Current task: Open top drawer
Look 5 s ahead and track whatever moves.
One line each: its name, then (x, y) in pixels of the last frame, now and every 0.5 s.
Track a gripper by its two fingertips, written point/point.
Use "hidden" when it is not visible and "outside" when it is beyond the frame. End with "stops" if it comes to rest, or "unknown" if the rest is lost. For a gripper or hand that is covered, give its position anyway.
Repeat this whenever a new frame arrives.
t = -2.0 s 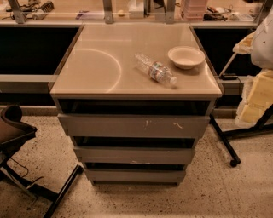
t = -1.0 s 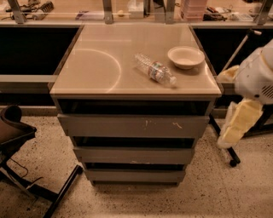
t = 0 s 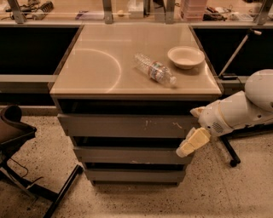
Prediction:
robot gripper: (190, 112)/(178, 154) (189, 110)/(175, 152) (188, 108)/(173, 149) (186, 106)/(171, 145) (184, 103)/(168, 141) (186, 105)/(169, 141) (182, 106)/(166, 143) (179, 109)/(164, 143) (177, 112)/(164, 140) (175, 116)/(166, 133) (175, 117)/(166, 133)

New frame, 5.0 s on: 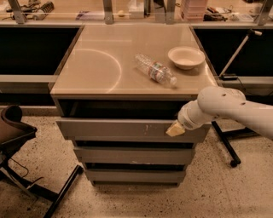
gray top drawer: (134, 102) (134, 105) (134, 106) (134, 110) (134, 112) (134, 114) (134, 116) (134, 118) (134, 121) (133, 123) (133, 126)
robot gripper: (175, 117)/(166, 133) (174, 120)/(166, 136) (173, 122)/(167, 138) (172, 127)/(167, 141) (172, 129)/(167, 143) (173, 131)/(168, 146) (174, 135)/(169, 149) (174, 137)/(170, 152) (175, 140)/(170, 156) (175, 143)/(170, 159) (175, 146)/(169, 163)

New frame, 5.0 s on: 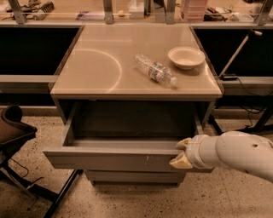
gray top drawer: (133, 126) (133, 130) (132, 133) (132, 134) (132, 135) (132, 137) (132, 139) stops
robot gripper: (175, 146)/(169, 163) (175, 151)/(169, 168) (175, 154)/(169, 172) (176, 156)/(170, 174) (176, 158)/(170, 176) (176, 160)/(171, 178) (177, 162)/(171, 180) (176, 162)/(169, 181) stops

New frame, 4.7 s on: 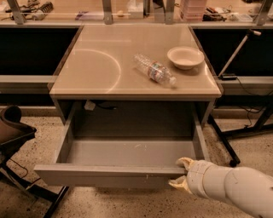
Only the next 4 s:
gray top drawer: (131, 140) (131, 141) (131, 142) (131, 143) (131, 144) (131, 145) stops
robot gripper: (175, 162)/(168, 183) (176, 163)/(169, 184) (176, 164)/(169, 185) (176, 166)/(169, 186) (176, 167)/(169, 187) (177, 169)/(170, 189) (177, 170)/(170, 190) stops

